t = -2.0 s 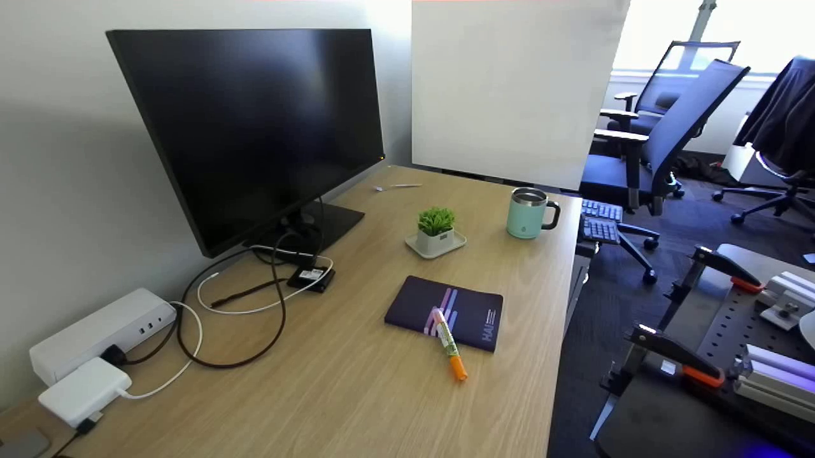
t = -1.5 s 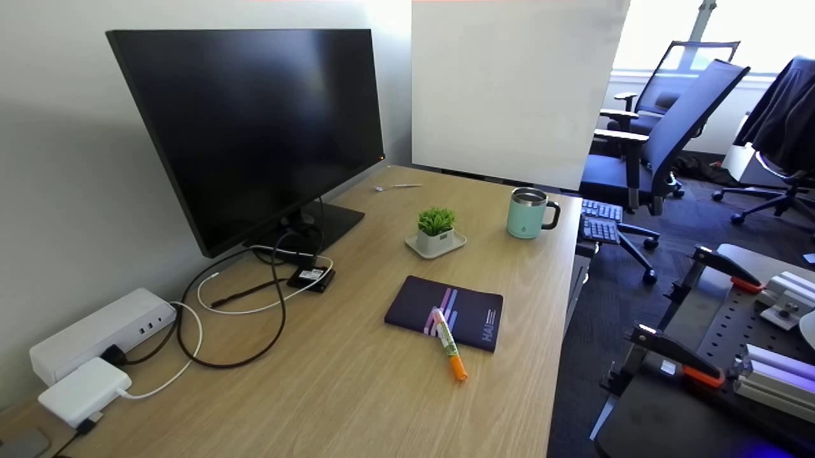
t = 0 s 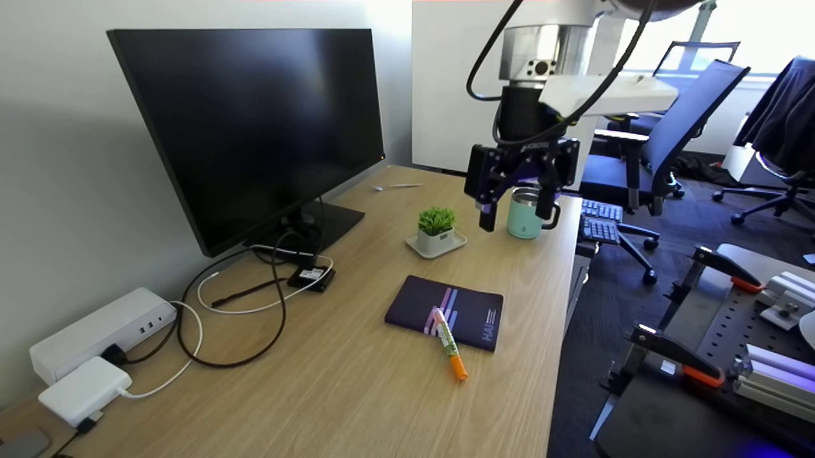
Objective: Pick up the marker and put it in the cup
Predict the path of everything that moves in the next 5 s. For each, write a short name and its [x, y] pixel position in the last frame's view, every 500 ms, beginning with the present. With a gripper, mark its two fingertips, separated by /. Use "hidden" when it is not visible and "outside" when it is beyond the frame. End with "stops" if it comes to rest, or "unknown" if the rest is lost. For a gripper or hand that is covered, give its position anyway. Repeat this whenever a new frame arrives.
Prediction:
gripper: [539, 213]/[489, 224] [501, 255]/[452, 265] [474, 285]/[428, 296] [464, 298]/[418, 312] [464, 297]/[418, 311] [468, 304]/[422, 320] [485, 326]/[442, 345] [469, 319]/[429, 337] [451, 329]/[416, 346] [437, 332]/[422, 339] [434, 331]/[423, 336]

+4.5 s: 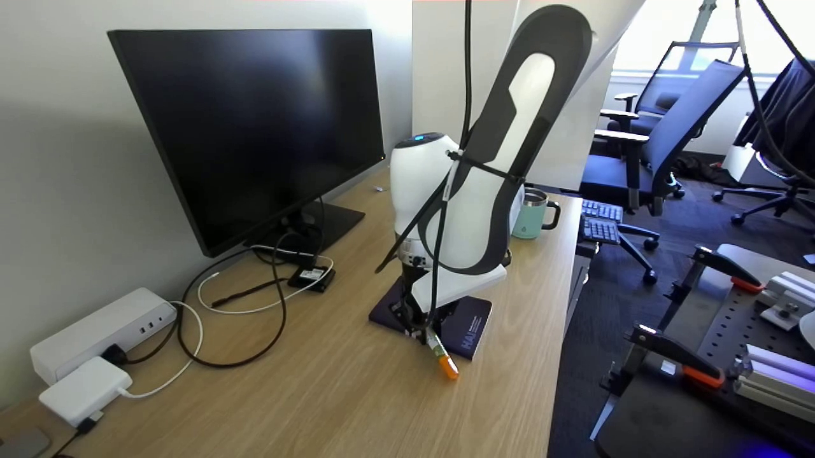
orange marker: [437, 346] [436, 339] [444, 284] [494, 238] [543, 192] [555, 181] [560, 175] [565, 169] [562, 171] stops
gripper: [436, 332]/[423, 339] [434, 329]/[423, 334] [443, 277]/[432, 282] [496, 213]/[484, 216] [544, 176]/[532, 181] [561, 157]/[549, 162] [566, 149]/[554, 153] [565, 154]/[554, 158] [564, 155]/[553, 159] [559, 161]/[549, 165] [559, 161]/[549, 165]

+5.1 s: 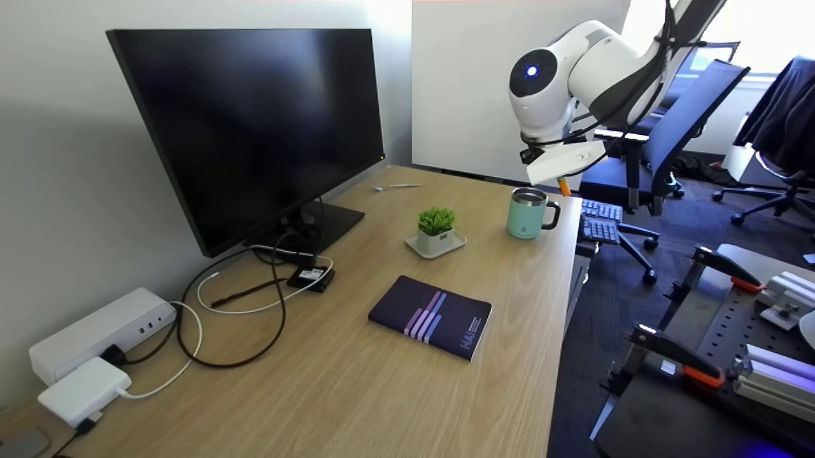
orange marker: [558, 174] [557, 174] [555, 174] [547, 168] [540, 165] [533, 179] [529, 191] [526, 202] stops
gripper: [559, 161]/[549, 165] [559, 161]/[549, 165] [556, 161]/[546, 165] [548, 154]/[538, 157] [539, 152]/[530, 156] [531, 164]/[522, 167] [526, 174]/[517, 177] [526, 187]/[517, 189] [531, 185]/[513, 190] [535, 168]/[502, 177] [523, 146]/[491, 157]

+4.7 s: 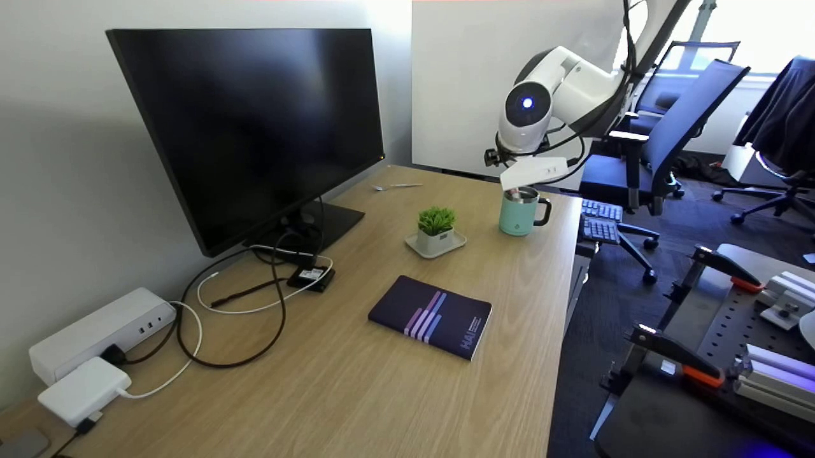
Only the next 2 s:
gripper: [530, 155]/[497, 165] [523, 150]/[492, 162] [533, 184]/[504, 199] [520, 173]/[492, 187] [521, 158]/[494, 170]

